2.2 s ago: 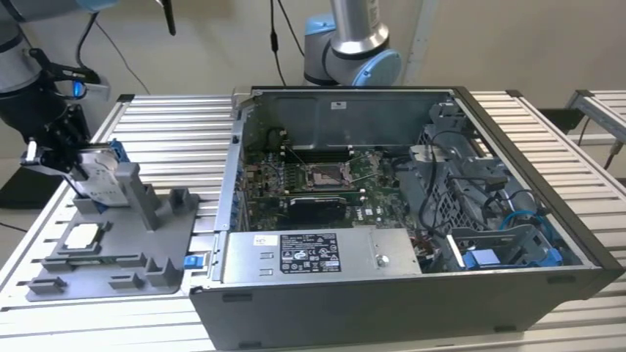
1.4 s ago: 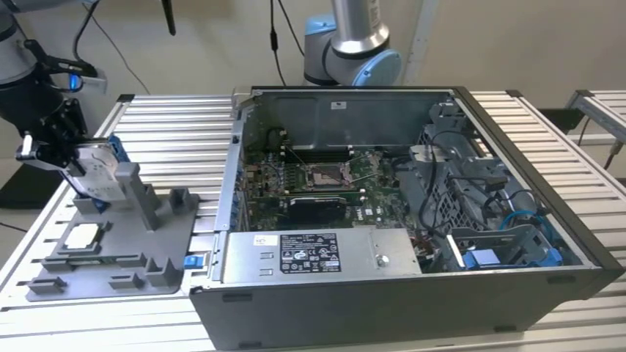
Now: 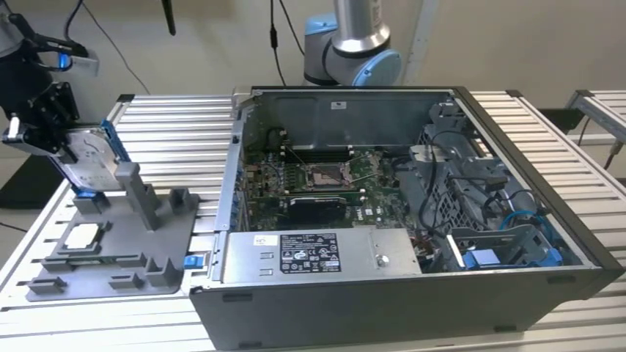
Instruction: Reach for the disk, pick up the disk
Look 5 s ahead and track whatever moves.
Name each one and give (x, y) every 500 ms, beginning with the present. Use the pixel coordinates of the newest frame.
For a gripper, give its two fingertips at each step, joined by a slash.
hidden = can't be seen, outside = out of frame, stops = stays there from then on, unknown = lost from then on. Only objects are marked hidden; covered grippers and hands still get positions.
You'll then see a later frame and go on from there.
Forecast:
hard disk in blue caddy: (99, 161) (96, 158) (94, 154) (92, 152) (91, 150) (90, 148) (89, 146) (88, 144) (87, 142) stops
gripper: (76, 158)/(76, 158) (75, 155)/(75, 155) (73, 152)/(73, 152) (72, 150)/(72, 150) (70, 148)/(70, 148) (69, 146)/(69, 146) (67, 144)/(67, 144) (67, 142)/(67, 142) (66, 141)/(66, 141) stops

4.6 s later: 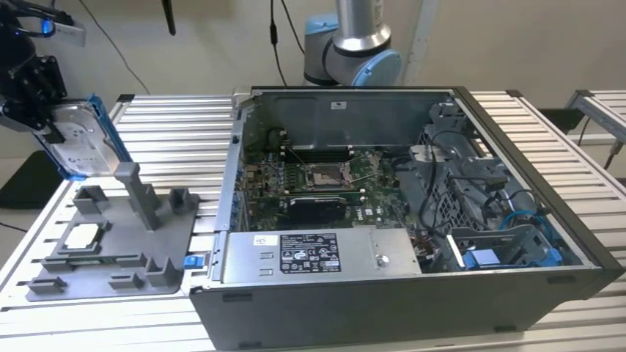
hard disk in blue caddy: (85, 140) (84, 138) (83, 137) (82, 135) (81, 133) (79, 130) (76, 124) (73, 120) (70, 115) (67, 111) (64, 107)
gripper: (64, 138)/(64, 138) (63, 137)/(63, 137) (62, 135)/(62, 135) (61, 134)/(61, 134) (60, 131)/(60, 131) (57, 127)/(57, 127) (54, 123)/(54, 123) (51, 118)/(51, 118) (49, 114)/(49, 114) (46, 110)/(46, 110) (44, 106)/(44, 106)

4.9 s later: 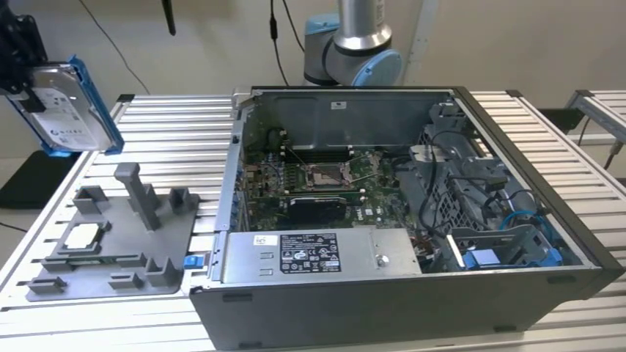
hard disk in blue caddy: (65, 108) (63, 105) (62, 102) (58, 95) (51, 85) (44, 74) (37, 60) (31, 49) (26, 42) (22, 33) (19, 28)
gripper: (45, 107)/(45, 107) (43, 104)/(43, 104) (41, 102)/(41, 102) (38, 96)/(38, 96) (31, 86)/(31, 86) (20, 69)/(20, 69) (13, 56)/(13, 56) (7, 48)/(7, 48) (1, 39)/(1, 39) outside outside

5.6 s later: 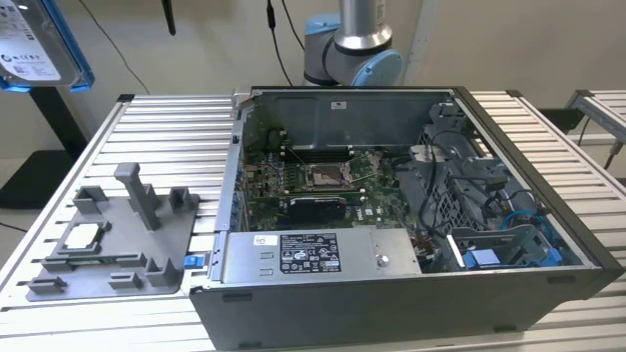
hard disk in blue caddy: (19, 27) (20, 27) (31, 27) (42, 26) (50, 26) (62, 26) (75, 26) (89, 25) (102, 25) (112, 25) (122, 25)
gripper: outside outside (6, 24)/(6, 24) (17, 23)/(17, 23) (25, 23)/(25, 23) (38, 23)/(38, 23) (55, 23)/(55, 23) (69, 22)/(69, 22) (81, 22)/(81, 22) (94, 22)/(94, 22) (105, 22)/(105, 22)

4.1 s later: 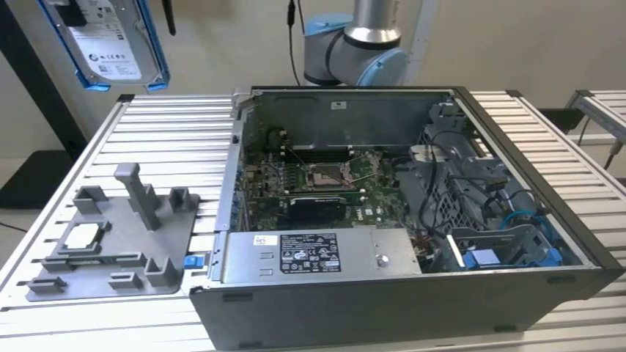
hard disk in blue caddy: (105, 25) (114, 25) (124, 25) (134, 24) (142, 24) (150, 24) (160, 24) (169, 24) (179, 23) (190, 23) (201, 23)
gripper: (84, 22)/(84, 22) (96, 22)/(96, 22) (107, 22)/(107, 22) (117, 22)/(117, 22) (126, 22)/(126, 22) (136, 21)/(136, 21) (146, 21)/(146, 21) (153, 21)/(153, 21) (161, 21)/(161, 21) (171, 21)/(171, 21) (182, 21)/(182, 21)

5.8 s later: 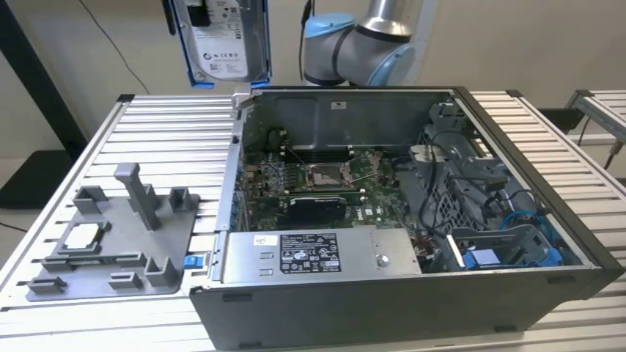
hard disk in blue caddy: (219, 23) (235, 23) (252, 23) (268, 23) (284, 22) (299, 22) (314, 22) (329, 22) (343, 21) (357, 21) (369, 21)
gripper: (206, 20)/(206, 20) (222, 20)/(222, 20) (238, 20)/(238, 20) (253, 20)/(253, 20) (268, 20)/(268, 20) (283, 19)/(283, 19) (297, 19)/(297, 19) (312, 19)/(312, 19) (326, 19)/(326, 19) (339, 19)/(339, 19) (353, 19)/(353, 19)

